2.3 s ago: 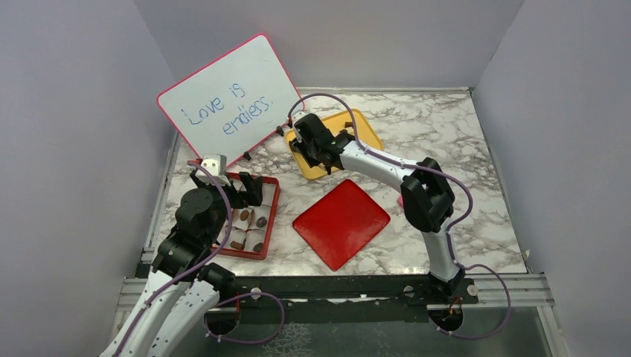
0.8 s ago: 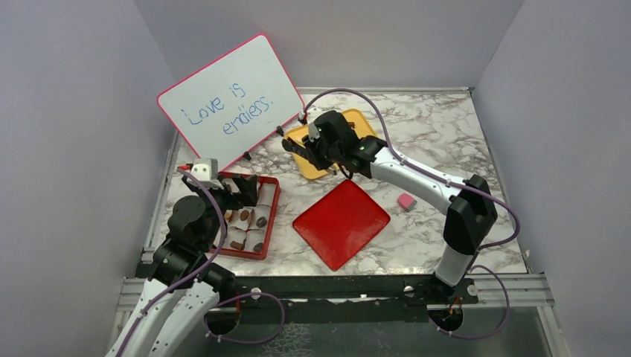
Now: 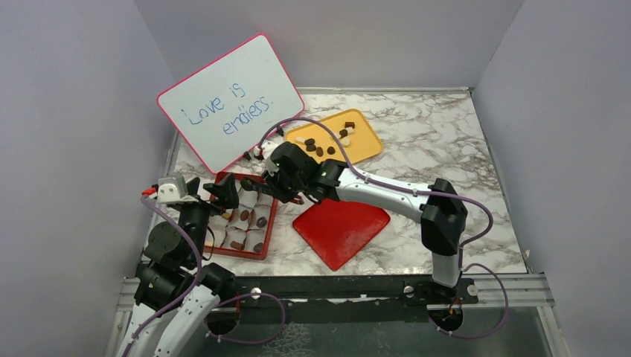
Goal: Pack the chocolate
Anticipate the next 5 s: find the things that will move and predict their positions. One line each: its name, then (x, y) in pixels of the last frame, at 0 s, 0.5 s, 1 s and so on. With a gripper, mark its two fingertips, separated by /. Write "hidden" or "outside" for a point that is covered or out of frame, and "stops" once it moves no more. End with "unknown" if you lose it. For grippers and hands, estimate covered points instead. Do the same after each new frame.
black-tipped metal tongs: (273, 192) (271, 194) (270, 195) (270, 194) (284, 186) (309, 173) (349, 155) stops
robot's left gripper: (198, 177)/(231, 172) (198, 177)/(230, 172) (197, 177)/(230, 172) (197, 177)/(230, 172) (198, 177)/(230, 172) (203, 176)/(236, 172) (218, 174)/(251, 173) stops
robot's right gripper: (274, 194)/(277, 190) (268, 197)/(272, 193) (269, 200)/(274, 194) (270, 198)/(275, 192) (274, 188)/(280, 181) (305, 170)/(312, 165) (346, 153)/(353, 150) (353, 155)/(360, 152) stops

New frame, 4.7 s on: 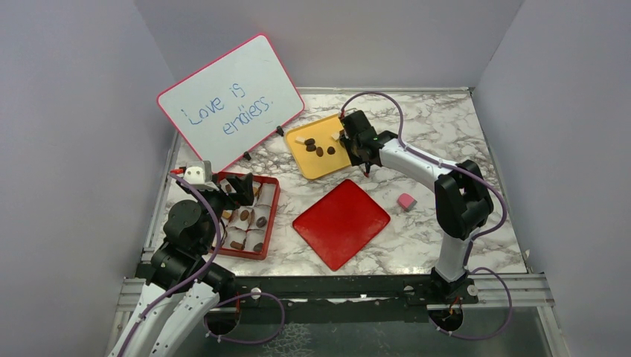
black-tipped metal tongs: (355, 156) (352, 154) (335, 163) (307, 182) (291, 196) (291, 201) (291, 201) (292, 200) (293, 198) (312, 178) (357, 152)
robot's left gripper: (218, 174)/(250, 173) (218, 174)/(250, 173) (217, 174)/(249, 173) (197, 177)/(230, 172) (194, 178)/(226, 172) (194, 178)/(226, 172) (194, 178)/(226, 172) (194, 178)/(226, 172) (195, 178)/(227, 172) (200, 176)/(232, 171) (208, 175)/(240, 171)
robot's right gripper: (355, 158)/(359, 157) (352, 155)/(356, 154) (339, 161)/(343, 159) (299, 185)/(302, 182) (290, 201)/(294, 198) (291, 204)/(295, 200) (291, 204)/(296, 198) (291, 202)/(296, 197) (291, 200)/(296, 195) (312, 180)/(319, 175) (361, 153)/(368, 151)

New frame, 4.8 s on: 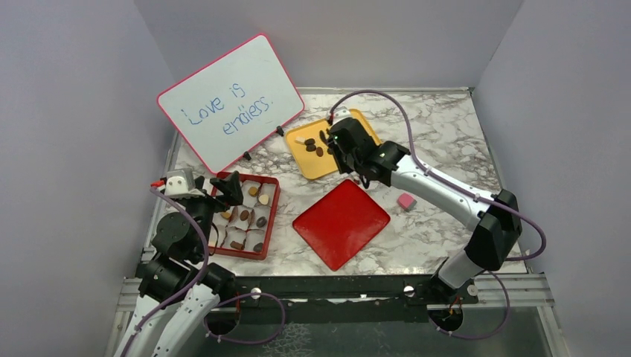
black-tipped metal tongs: (341, 159) (388, 139) (397, 148) stops
robot's right gripper: (340, 160)/(347, 157) (385, 145)/(393, 145) (398, 154)/(406, 155) (392, 153)/(407, 154) (386, 150)/(403, 151) (359, 163)/(372, 158) (341, 179)/(348, 182) (329, 194)/(333, 197) (327, 194)/(330, 197) stops

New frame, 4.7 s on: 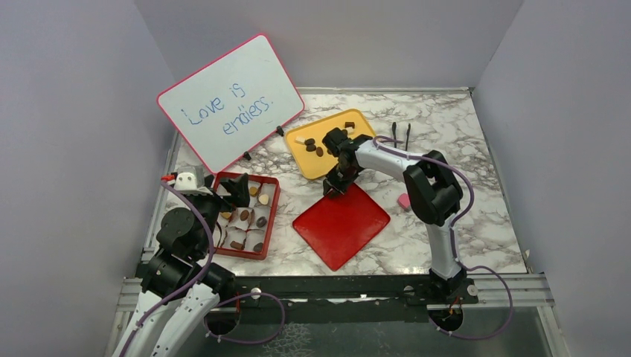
red square lid: (341, 224) (349, 225) (356, 227) (350, 207) (350, 206) (343, 220) (339, 224) (337, 220) (343, 213) (350, 181) (326, 143)
robot's left gripper: (214, 174)/(246, 173) (214, 174)/(246, 173) (214, 174)/(246, 173) (233, 175)/(262, 177) (288, 179)/(302, 202) (307, 175)/(308, 211) (321, 165)/(315, 197) (326, 171)/(319, 196) (318, 180)/(318, 184) (308, 172)/(308, 176) (284, 140)/(286, 141)
robot's right gripper: (326, 195)/(329, 197) (329, 200)/(329, 200) (338, 196)/(338, 196) (341, 190)/(341, 190) (346, 204)/(346, 204) (341, 222)/(341, 222) (335, 221)/(335, 221) (330, 215)/(330, 215) (333, 208)/(333, 208) (362, 151)/(372, 141) (359, 161)/(370, 155)

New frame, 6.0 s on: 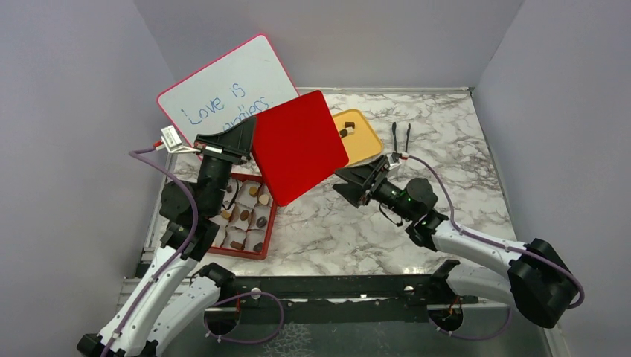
red square lid: (299, 147) (305, 144) (304, 145) (294, 156) (270, 169) (246, 189) (238, 201) (235, 204) (234, 208) stops
robot's left gripper: (252, 116)/(252, 115) (254, 115)/(254, 115) (241, 127)/(244, 125) (206, 146)/(226, 132) (190, 136)/(227, 126) (222, 130)/(258, 127) (200, 141)/(227, 125) (210, 163)/(231, 143) (211, 172)/(229, 152) (210, 177)/(229, 156) (211, 180)/(229, 160)
robot's right gripper: (336, 170)/(333, 184) (329, 153)/(322, 162) (332, 149)/(331, 149) (322, 156)/(321, 157) (288, 166)/(288, 167) (261, 177)/(261, 178) (257, 189)/(257, 189) (254, 192)/(254, 193) (248, 196)/(248, 197) (252, 201)/(252, 202) (256, 199)/(256, 200)

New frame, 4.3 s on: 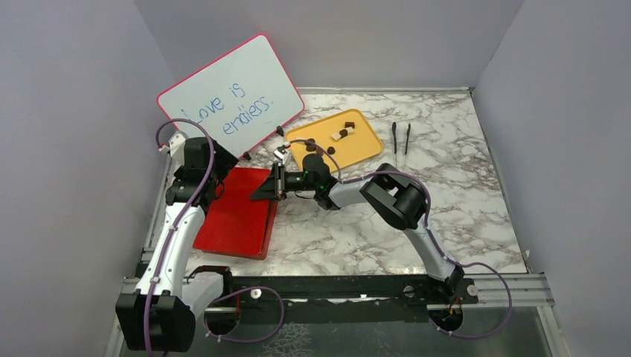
robot's left gripper: (211, 177)/(229, 156) (211, 179)/(229, 159) (210, 180)/(227, 160) (209, 186)/(226, 166) (209, 187)/(225, 167) (213, 189)/(229, 171) stops
robot's right gripper: (250, 199)/(250, 200) (252, 199)/(253, 200) (257, 200)/(257, 200) (259, 197)/(260, 197) (260, 193)/(261, 194) (270, 187)/(274, 190) (280, 185)/(292, 190) (281, 183)/(295, 186) (278, 182)/(292, 184) (275, 179)/(286, 180) (277, 177)/(284, 178)

